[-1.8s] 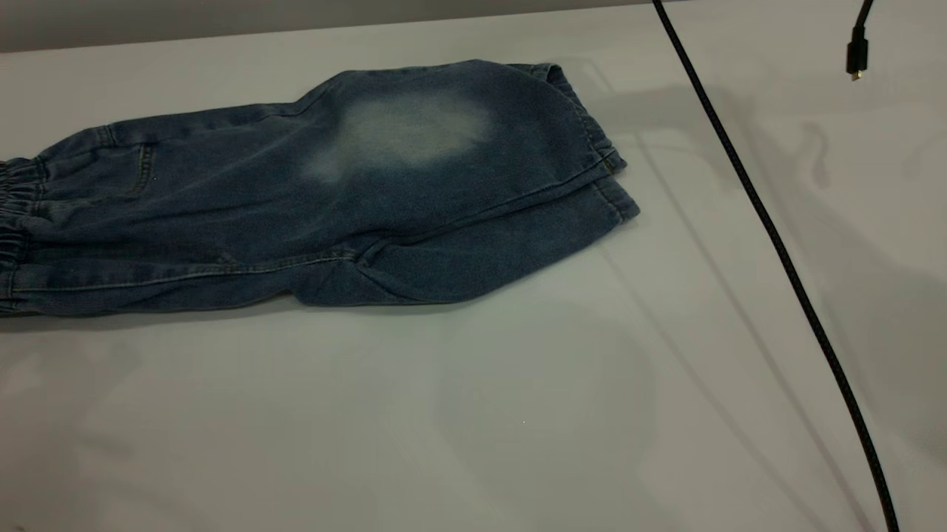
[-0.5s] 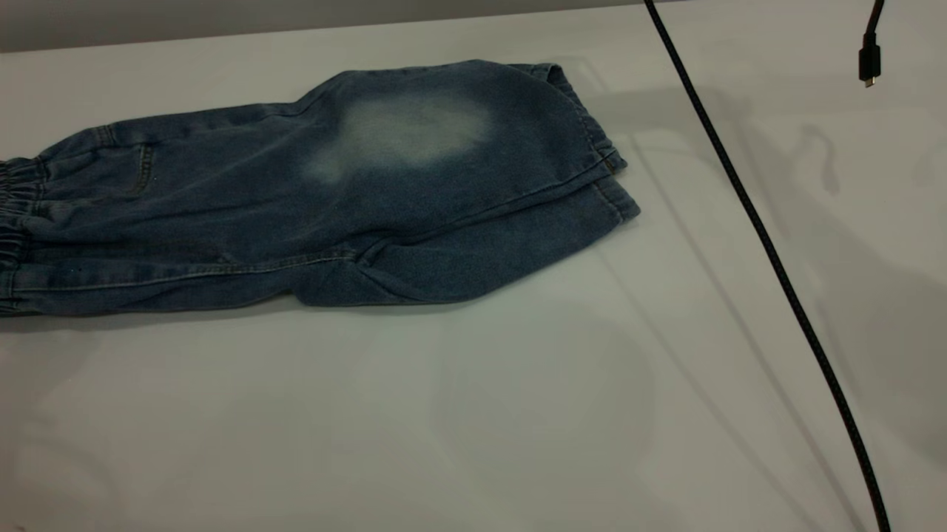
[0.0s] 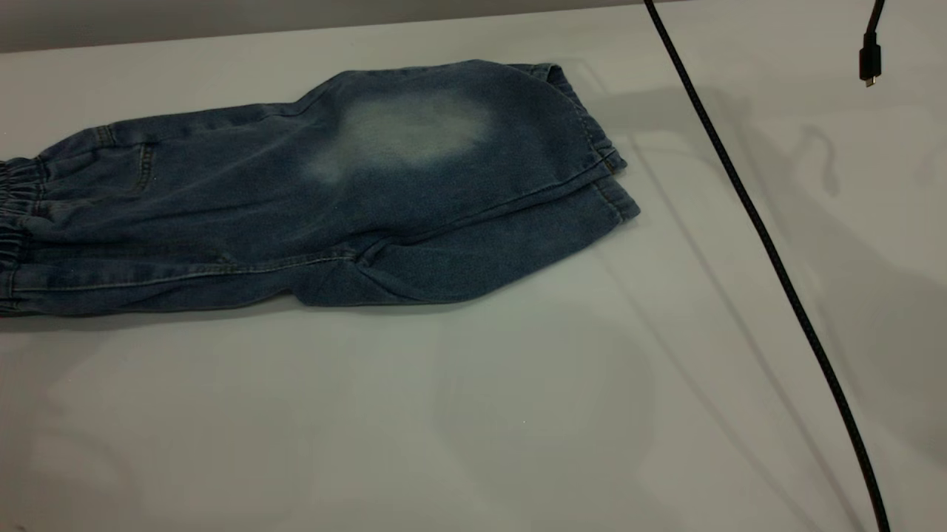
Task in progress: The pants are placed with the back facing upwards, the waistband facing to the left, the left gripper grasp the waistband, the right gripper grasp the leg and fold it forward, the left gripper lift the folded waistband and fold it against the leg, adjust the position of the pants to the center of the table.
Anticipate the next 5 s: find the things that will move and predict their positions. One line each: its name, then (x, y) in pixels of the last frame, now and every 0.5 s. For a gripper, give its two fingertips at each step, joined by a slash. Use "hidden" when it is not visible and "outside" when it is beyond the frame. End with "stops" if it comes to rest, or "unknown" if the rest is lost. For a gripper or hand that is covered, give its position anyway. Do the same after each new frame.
blue denim pants: (317, 192) (317, 192) (317, 192) (317, 192) (317, 192) (317, 192) (317, 192) (319, 191) (323, 188) (306, 189) (270, 186)
robot's left gripper: outside outside outside outside outside outside outside outside outside/(18, 265) outside outside
robot's right gripper: outside outside outside outside outside outside outside outside outside outside (310, 37)/(344, 60)

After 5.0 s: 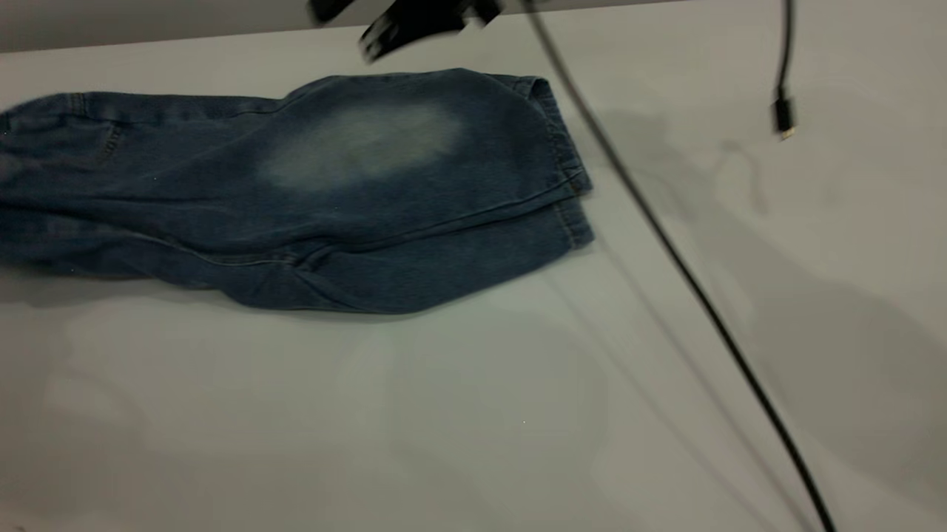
blue denim pants: (271, 186) (257, 179) (250, 174) (261, 176) (272, 179) (301, 179) (318, 179) (326, 180) (342, 187) (364, 199) (365, 203)
robot's left gripper: outside outside outside outside outside outside outside outside outside (407, 96)/(422, 90) (401, 120)/(444, 106)
robot's right gripper: (322, 25)/(355, 49) (179, 135)/(222, 151) (150, 160)/(195, 174) (116, 184)/(164, 197) (207, 115)/(248, 128) (375, 146)/(410, 146) (389, 176)/(423, 175) (401, 82)/(437, 81) outside outside outside

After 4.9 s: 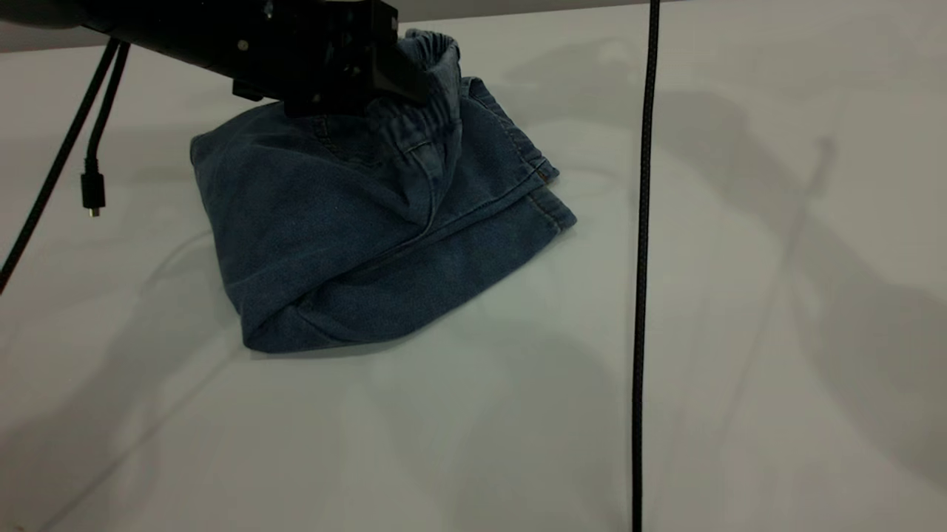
blue denim pants: (364, 202) (373, 204) (377, 205) (377, 205) (381, 208) (388, 213) (395, 207) stops
robot's left gripper: (409, 126)/(442, 115) outside outside outside outside outside outside outside outside outside outside
robot's right gripper: outside outside outside (364, 31)/(403, 29) (390, 149)/(422, 128) (425, 212)/(457, 192) (430, 209)/(470, 199) (426, 195)/(468, 188) outside outside outside

